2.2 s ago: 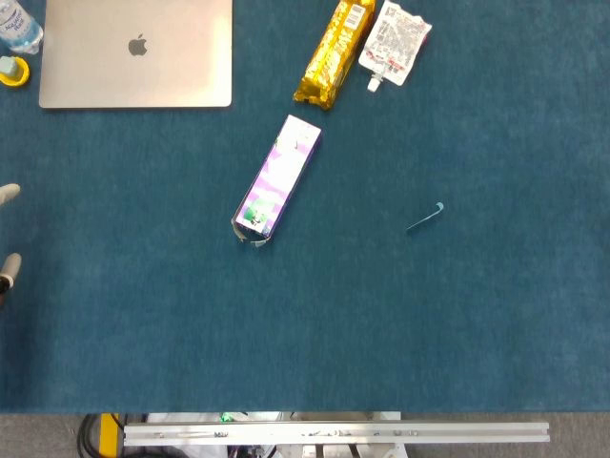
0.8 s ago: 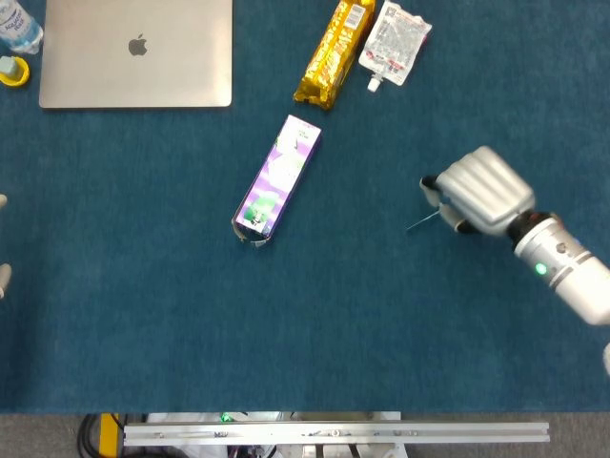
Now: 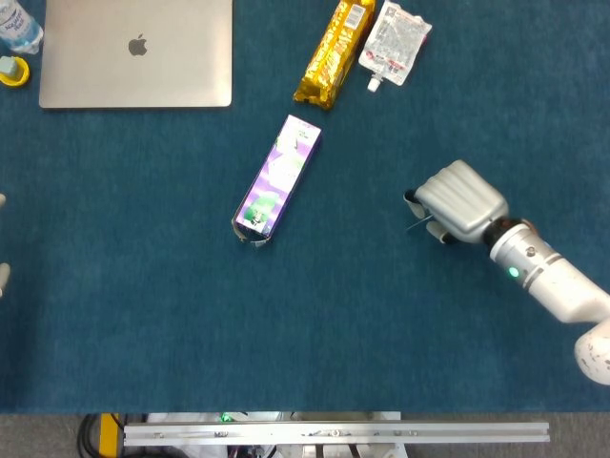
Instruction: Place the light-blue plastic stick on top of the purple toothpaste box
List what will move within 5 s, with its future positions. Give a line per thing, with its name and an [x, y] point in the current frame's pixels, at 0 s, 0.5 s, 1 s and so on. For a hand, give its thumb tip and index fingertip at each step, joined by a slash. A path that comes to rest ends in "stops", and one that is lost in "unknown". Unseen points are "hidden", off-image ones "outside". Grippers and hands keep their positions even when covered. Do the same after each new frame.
light-blue plastic stick: [426, 217] [426, 217] [426, 217] [425, 217] [422, 217] [411, 207] [376, 179] [326, 163] [298, 158] [283, 145] [281, 141]
right robot hand: [429, 224]/[421, 216] [423, 226]/[416, 217] [422, 225]/[415, 216] [419, 224]/[413, 216] [416, 221]/[411, 217] [403, 212]/[401, 209] [371, 185]/[369, 182] [321, 167]/[319, 163] [289, 159]/[289, 153] [276, 145]/[274, 140] [275, 141]/[272, 136]

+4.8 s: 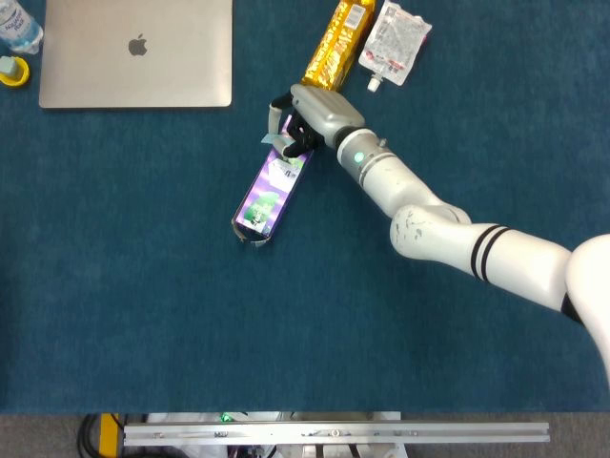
light-blue plastic stick: [281, 140] [280, 143] [283, 146] [284, 150] [285, 155] [285, 155] [286, 155] [286, 155] [287, 155] [288, 152] [289, 150]
right robot hand: [275, 140]/[273, 135] [274, 143]/[270, 137] [279, 150]/[273, 145] [281, 157]/[274, 151] [287, 160]/[274, 152] [297, 130]/[280, 136] [312, 130]/[296, 139] [313, 132]/[298, 141] [312, 132]/[299, 140] stops

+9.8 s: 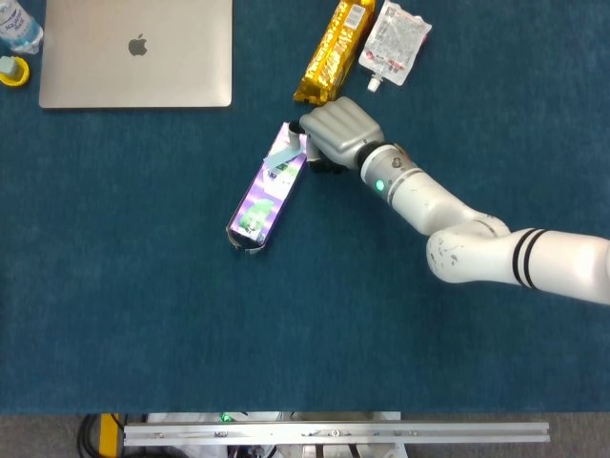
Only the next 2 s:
right robot hand: [310, 138]/[295, 148] [315, 138]/[299, 149] [315, 138]/[300, 149] [352, 121]/[330, 125] [489, 113]/[465, 86]

